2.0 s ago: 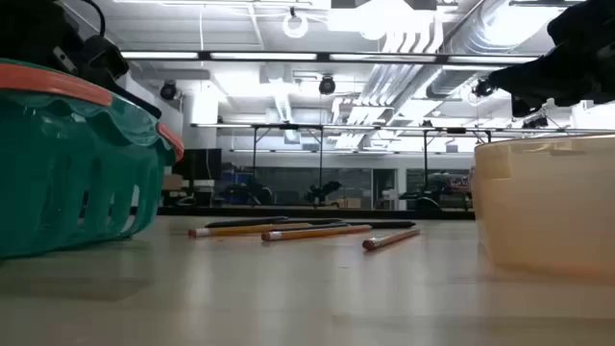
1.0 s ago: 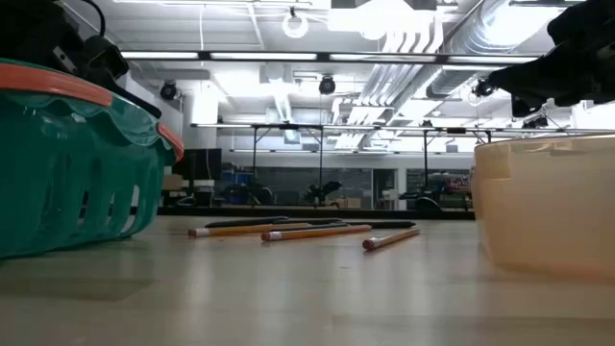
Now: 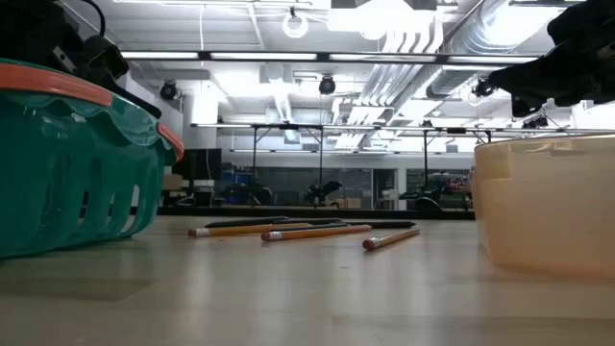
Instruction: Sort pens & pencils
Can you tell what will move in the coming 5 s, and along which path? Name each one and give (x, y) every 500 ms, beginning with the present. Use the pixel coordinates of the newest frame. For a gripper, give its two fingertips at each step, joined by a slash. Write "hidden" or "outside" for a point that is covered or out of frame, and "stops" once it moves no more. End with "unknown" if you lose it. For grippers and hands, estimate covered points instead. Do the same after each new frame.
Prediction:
robot's left gripper: (159, 116)/(159, 116) (164, 98)/(164, 98) (170, 43)/(170, 43) (181, 23)/(181, 23) (250, 92)/(250, 92) (251, 163)/(256, 158) (261, 192)/(268, 191) (256, 206)/(263, 207) (253, 223)/(260, 224) (251, 227)/(256, 229) (252, 226)/(253, 226)

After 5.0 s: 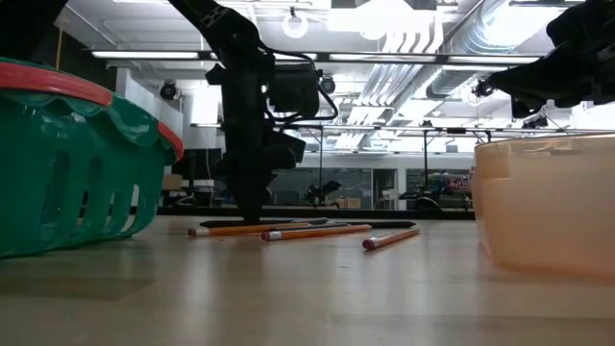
black pen: (243, 223) (261, 157) (203, 100) (141, 64) (102, 62) hidden hidden hidden hidden hidden hidden
robot's left gripper: (252, 226)/(253, 226) (270, 153)/(270, 153) (215, 80)/(216, 79) (103, 68)/(104, 66) (70, 83)/(68, 81) (57, 76)/(50, 76) (68, 123)/(62, 124) (28, 156)/(21, 158) (43, 189)/(21, 192) (113, 109)/(76, 117) (226, 111)/(225, 111)

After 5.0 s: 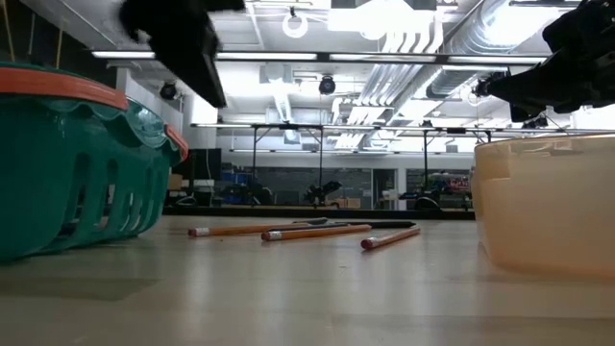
black pen: (306, 222) (306, 222) (306, 222) (306, 222) (305, 222) (299, 222) (299, 222) (302, 221) (299, 221) (307, 138) (272, 109)
robot's left gripper: (226, 111)/(225, 111) (269, 176)/(274, 174) (314, 195)/(323, 194) (306, 206)/(316, 207) (311, 219)/(320, 220) (299, 206)/(308, 208) (298, 216)/(307, 217) (290, 225)/(297, 226) (289, 222)/(290, 222) (302, 137)/(302, 137) (256, 114)/(256, 113)

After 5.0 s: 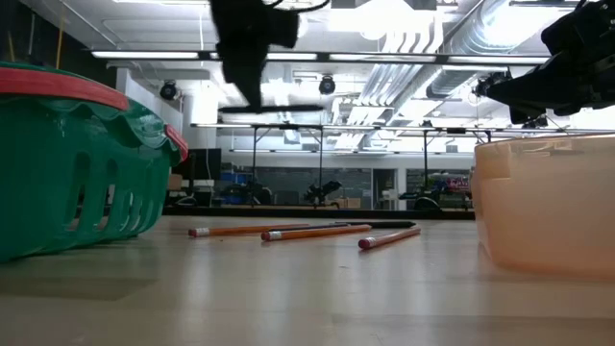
black pen: (272, 109) (237, 115) (204, 108) (171, 97) (139, 86) hidden hidden hidden hidden hidden (32, 229)
teal basket with orange handles: (81, 161) (81, 161) (81, 161) (81, 161) (81, 161) (81, 161) (81, 161) (81, 161) (75, 157) (70, 154) (65, 168)
robot's left gripper: (256, 114)/(256, 113) (219, 123)/(219, 122) (207, 110)/(206, 109) (178, 99)/(177, 98) (121, 93)/(119, 91) (98, 85)/(94, 85) (96, 80)/(92, 81) (77, 116)/(72, 118) (46, 169)/(41, 170) (44, 186)/(25, 191) (68, 164)/(31, 173)

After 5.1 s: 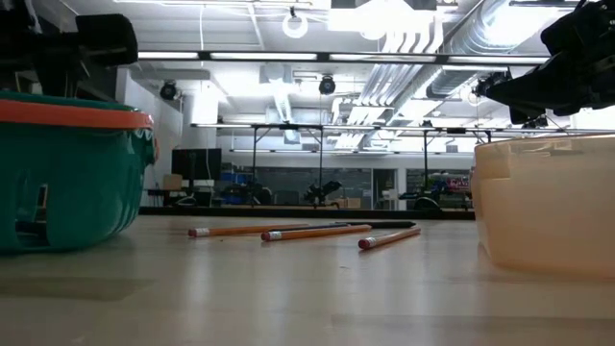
robot's left gripper: (68, 158)/(34, 167) (139, 100)/(120, 104) (245, 93)/(242, 90) (274, 12)/(271, 3) outside outside outside outside stops
robot's right gripper: (487, 94)/(487, 94) (487, 94)/(487, 94) (488, 94)/(488, 94) (488, 94)/(488, 94) (486, 32)/(486, 32) (464, 36)/(464, 36) (403, 15)/(403, 15) (323, 36)/(323, 36) (325, 146)/(325, 146) (359, 183)/(350, 181) (397, 231)/(376, 227)

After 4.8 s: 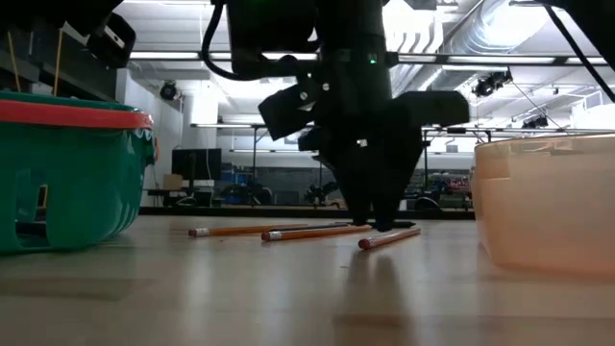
orange pencil: (389, 238) (389, 238) (410, 238) (406, 238) (419, 236) (388, 160) (403, 123) (450, 97) (483, 93) (556, 102) (601, 108)
robot's right gripper: (385, 230)/(364, 225) (390, 239)/(373, 236) (377, 244)/(375, 243) (371, 244)/(371, 244) (392, 239)/(392, 239) (356, 153)/(356, 153) (352, 108)/(351, 108) (379, 86)/(379, 86) (395, 77)/(395, 77) (494, 81)/(494, 81) (573, 152)/(573, 152)

